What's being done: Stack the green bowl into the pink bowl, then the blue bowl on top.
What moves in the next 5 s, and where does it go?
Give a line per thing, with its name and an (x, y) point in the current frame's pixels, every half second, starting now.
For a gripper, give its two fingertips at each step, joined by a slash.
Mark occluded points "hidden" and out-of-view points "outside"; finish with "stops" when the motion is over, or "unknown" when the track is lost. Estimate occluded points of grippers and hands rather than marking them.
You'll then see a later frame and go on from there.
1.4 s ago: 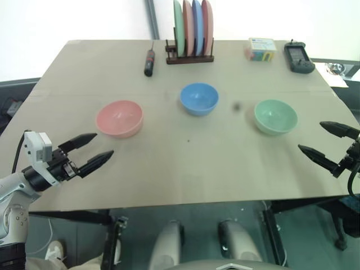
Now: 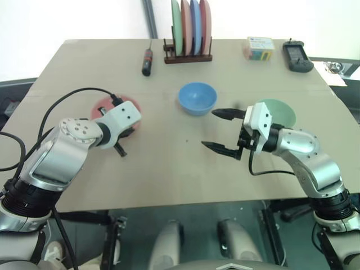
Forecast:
pink bowl: (116, 116) (174, 127) (196, 133) (197, 134) (197, 134) (197, 134) (193, 135) (190, 136) stops
green bowl: (275, 116) (275, 116) (275, 116) (263, 111) (247, 104) (222, 105) (209, 115) (196, 126) (187, 131) stops
blue bowl: (198, 98) (198, 98) (198, 98) (198, 98) (198, 98) (197, 98) (194, 98) (190, 98) (192, 95) (202, 88) (196, 107)
left gripper: (127, 117)/(136, 129) (179, 142)/(181, 146) (196, 135)/(197, 155) (174, 133)/(178, 158) (146, 133)/(153, 160) (115, 138)/(124, 165) (108, 142)/(120, 168) (102, 147)/(117, 171) (98, 149)/(116, 172) (100, 146)/(118, 169) (110, 146)/(123, 169)
right gripper: (211, 112)/(201, 142) (229, 113)/(215, 142) (251, 120)/(235, 146) (246, 119)/(233, 138) (234, 116)/(226, 126) (215, 115)/(210, 122) (209, 109)/(206, 118) (202, 103)/(203, 114) (200, 103)/(201, 107) (206, 107)/(206, 111) (207, 119)/(206, 131)

